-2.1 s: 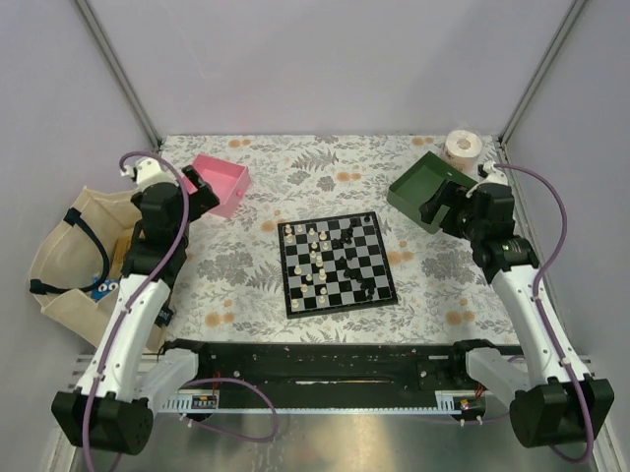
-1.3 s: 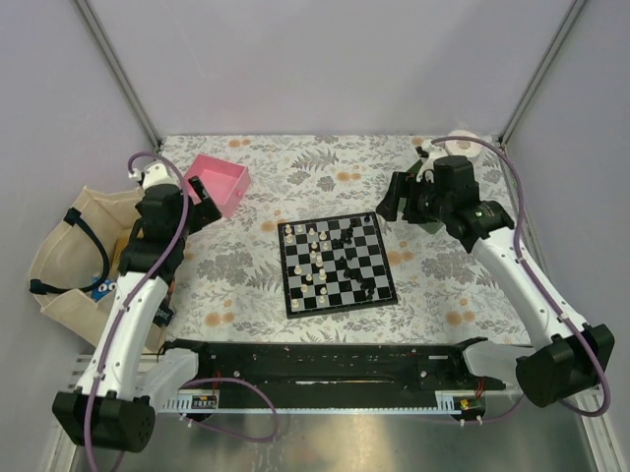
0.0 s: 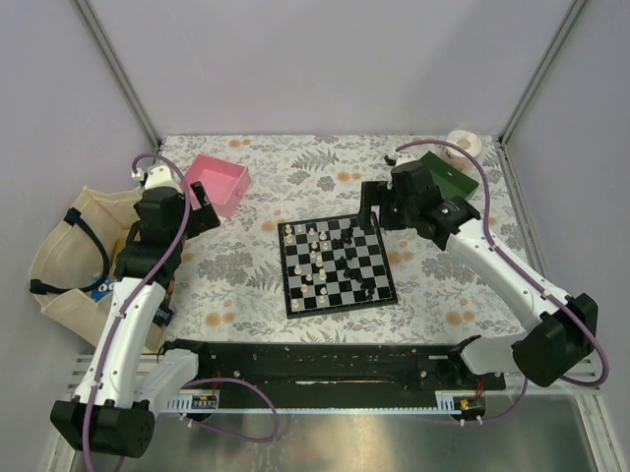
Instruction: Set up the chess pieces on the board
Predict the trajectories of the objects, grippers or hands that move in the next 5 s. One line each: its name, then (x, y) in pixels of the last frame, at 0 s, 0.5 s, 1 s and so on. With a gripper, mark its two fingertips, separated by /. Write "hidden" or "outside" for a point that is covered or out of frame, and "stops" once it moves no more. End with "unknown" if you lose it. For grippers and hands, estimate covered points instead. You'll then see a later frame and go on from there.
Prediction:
black chess piece: (352, 223) hidden hidden hidden hidden (352, 223) (352, 223) (352, 223) (352, 223) (358, 220) (367, 221)
robot's right gripper: (358, 219)/(390, 218) (342, 227)/(373, 223) (338, 230)/(362, 226) (345, 234)/(363, 231) (341, 227)/(357, 224) (344, 227)/(359, 227) (342, 223)/(354, 224) (346, 222)/(356, 223) (348, 225)/(355, 225) (354, 222)/(356, 222) (370, 218)/(371, 218)

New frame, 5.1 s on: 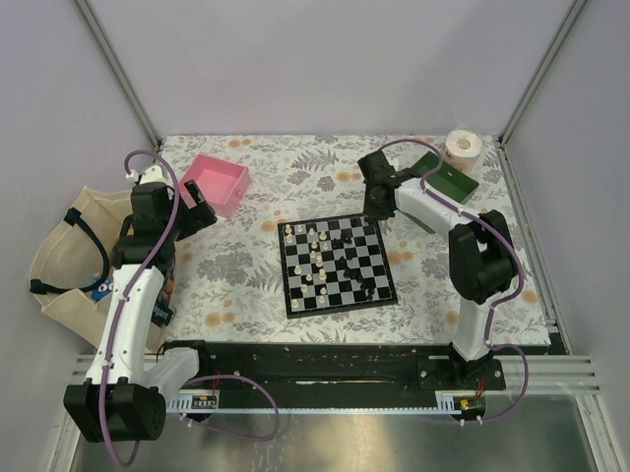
robot's right gripper: (372, 218)/(374, 218) (371, 223)/(373, 223) (369, 223)/(370, 223) (366, 223)/(373, 223) (360, 211)/(372, 212) (339, 227)/(351, 227) (339, 231)/(350, 230) (339, 231)/(349, 230) (341, 233)/(348, 233) (343, 232)/(346, 232) (347, 217)/(351, 217)

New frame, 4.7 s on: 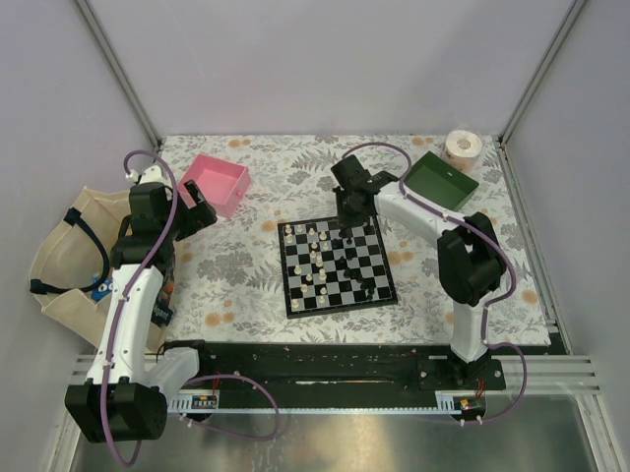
black chess piece: (346, 230) (360, 229) (371, 237) (376, 244) (374, 247) (373, 248) (373, 248) (373, 248) hidden hidden hidden
robot's right gripper: (342, 227)/(345, 226) (359, 224)/(363, 224) (381, 234)/(385, 234) (379, 239)/(382, 239) (376, 239)/(379, 239) (373, 240)/(380, 240) (369, 235)/(382, 235) (341, 251)/(356, 249) (339, 265)/(354, 262) (341, 271)/(352, 268) (343, 268)/(346, 267)

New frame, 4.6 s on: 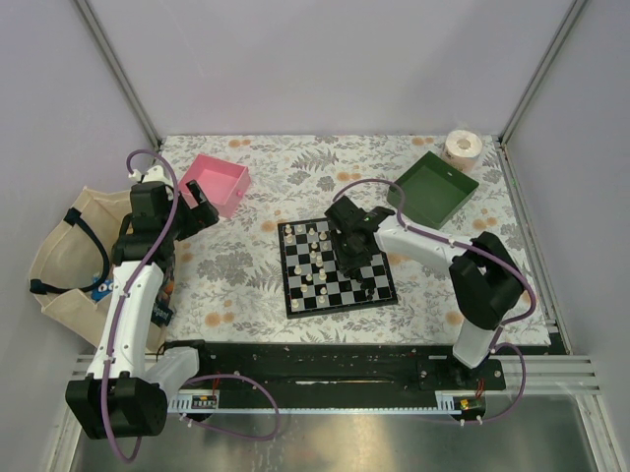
black chess piece: (348, 272) (347, 269) (349, 261) (370, 255) (378, 256) stops
robot's right gripper: (342, 271)/(351, 269) (343, 267)/(346, 267) (346, 258)/(350, 257) (371, 247)/(375, 246) (378, 251)/(381, 250) (375, 253)/(379, 253) (373, 253)/(382, 253) (371, 245)/(387, 244) (368, 235)/(387, 235) (351, 239)/(369, 237) (341, 249)/(355, 246)

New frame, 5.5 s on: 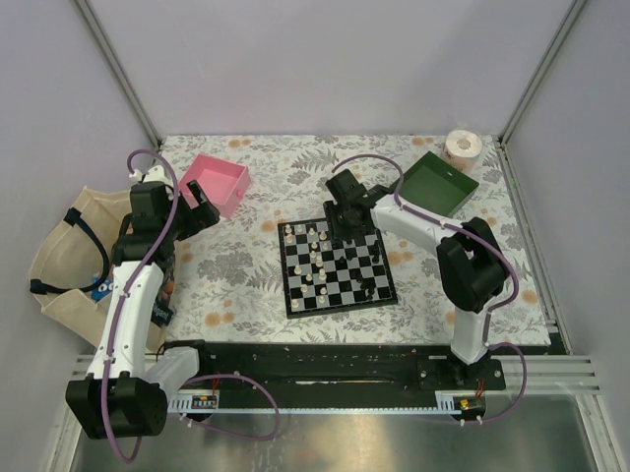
black chess piece: (336, 243) (336, 243) (336, 243) (344, 240) (355, 237) (367, 234) (370, 234) (370, 235) (371, 236) (371, 236) hidden
robot's right gripper: (332, 241)/(345, 238) (330, 239)/(340, 237) (331, 239)/(339, 238) (334, 239)/(335, 239) (360, 214)/(362, 214) (369, 228)/(371, 228) (371, 233)/(372, 233) (373, 233)/(374, 233) (370, 234)/(378, 234) (371, 220)/(384, 219) (363, 259)/(377, 258)

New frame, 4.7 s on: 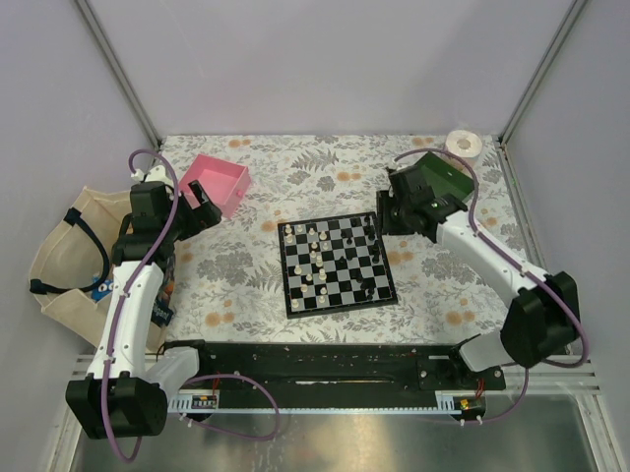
black chess piece: (364, 285) (364, 285) (364, 285) (364, 285) (364, 283) (369, 279) (378, 277) stops
robot's right gripper: (376, 229)/(390, 229) (359, 278)/(375, 276) (357, 283)/(371, 280) (357, 285)/(369, 283) (360, 285)/(366, 284) (364, 273)/(370, 272) (379, 277)/(385, 276) (379, 278)/(384, 278) (377, 278)/(385, 279) (375, 266)/(391, 266) (367, 274)/(381, 273)

